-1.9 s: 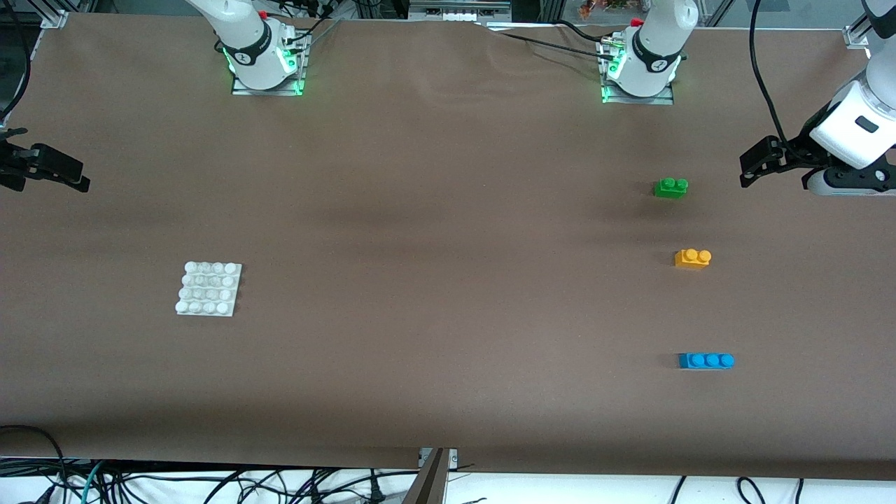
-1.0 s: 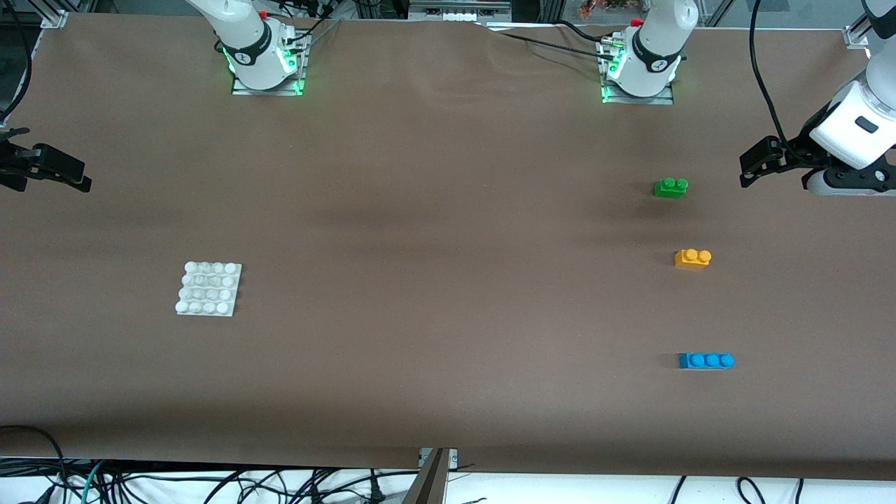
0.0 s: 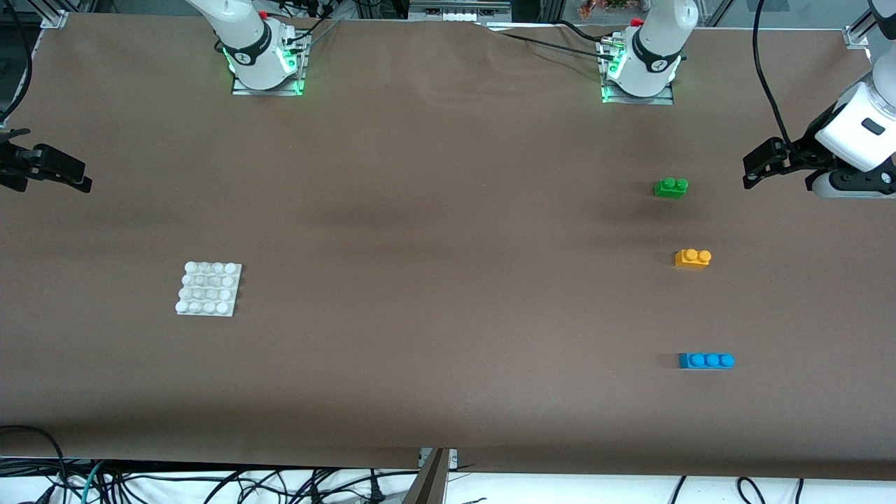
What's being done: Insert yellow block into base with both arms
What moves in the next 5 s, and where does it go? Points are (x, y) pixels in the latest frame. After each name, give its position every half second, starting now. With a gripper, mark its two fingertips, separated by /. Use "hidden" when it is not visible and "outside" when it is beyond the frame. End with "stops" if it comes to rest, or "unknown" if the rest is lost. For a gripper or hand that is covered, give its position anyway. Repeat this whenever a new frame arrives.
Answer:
white studded base plate: (209, 288) (209, 288) (209, 288) (209, 288) (209, 288) (209, 288) (209, 288) (209, 289) (215, 291) (220, 294) (246, 293)
robot's right gripper: (27, 186)/(87, 187) (29, 187)/(88, 188) (29, 187)/(88, 188) (29, 187)/(88, 188) (57, 211)/(112, 211) (116, 255)/(163, 256) (153, 282)/(194, 282) (170, 288)/(208, 288) (176, 284)/(213, 284) (182, 284)/(219, 284) (220, 295)/(258, 293)

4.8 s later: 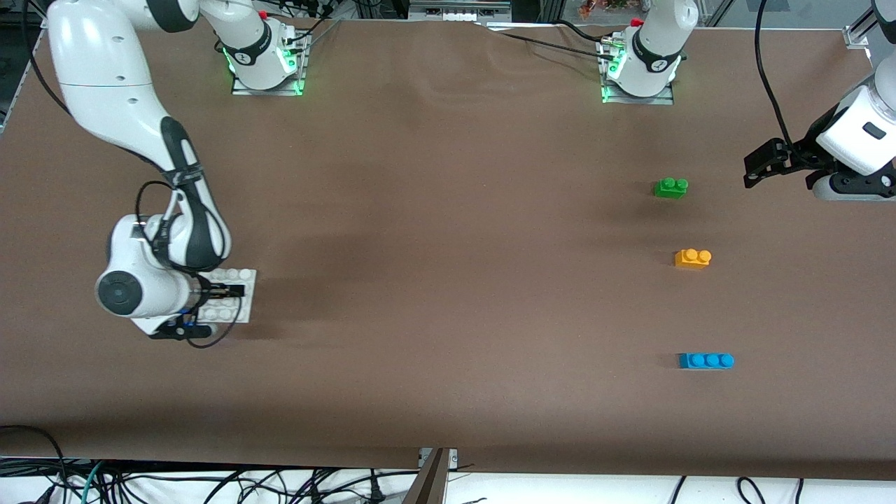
white studded base plate: (224, 295) (285, 289) (346, 282) (406, 275) (434, 265) (461, 255) stops
robot's left gripper: (748, 182)/(805, 183) (748, 182)/(805, 183) (748, 182)/(805, 183) (748, 182)/(805, 183) (748, 182)/(805, 183) (747, 182)/(804, 182) (742, 184)/(799, 185) (730, 200)/(783, 200) (719, 251)/(762, 252) (689, 258)/(727, 261) (682, 255)/(720, 262)
robot's right gripper: (198, 291)/(235, 291) (267, 293)/(304, 291) (333, 281)/(369, 280) (382, 269)/(418, 270) (420, 258)/(456, 258) (435, 251)/(471, 249) (439, 248)/(478, 246) (347, 268)/(393, 262) (215, 283)/(268, 279) (92, 249)/(145, 255) (6, 189)/(64, 194)

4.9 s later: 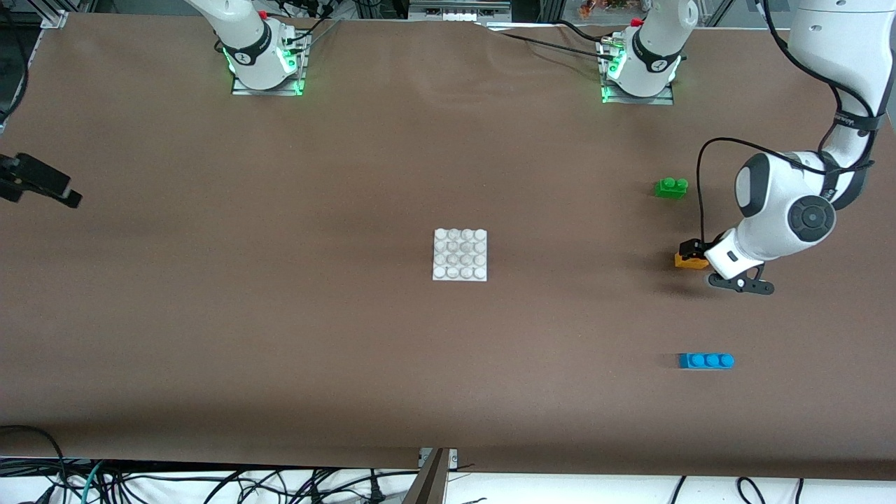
yellow block: (692, 259) (692, 259) (692, 259) (680, 258) (654, 257) (526, 251) (473, 252) (465, 250) stops
robot's left gripper: (685, 256)/(723, 262) (680, 255)/(716, 261) (684, 256)/(709, 261) (689, 256)/(715, 261) (647, 253)/(676, 262) (507, 241)/(534, 249) (459, 246)/(484, 251) (453, 245)/(477, 250) (448, 241)/(471, 247) stops
robot's right gripper: (21, 197)/(75, 203) (3, 181)/(63, 186) (10, 181)/(71, 185) (16, 184)/(76, 187) stops

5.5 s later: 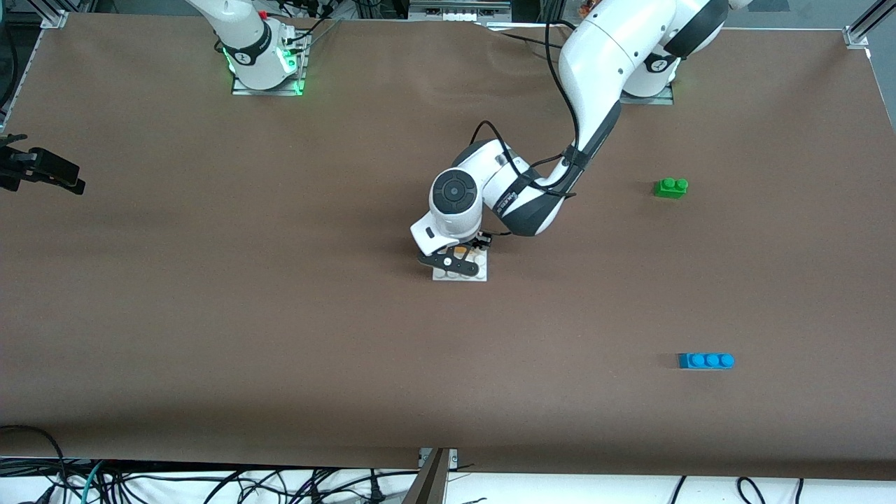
robot's left gripper: (448, 241)/(471, 246) (448, 241)/(471, 246) (448, 241)/(471, 246) (448, 241)/(471, 246) (448, 241)/(471, 246) (448, 241)/(471, 246) (448, 241)/(471, 246) (446, 238)/(470, 243) (439, 238)/(476, 246) (517, 239)/(566, 241) (661, 228)/(718, 231)

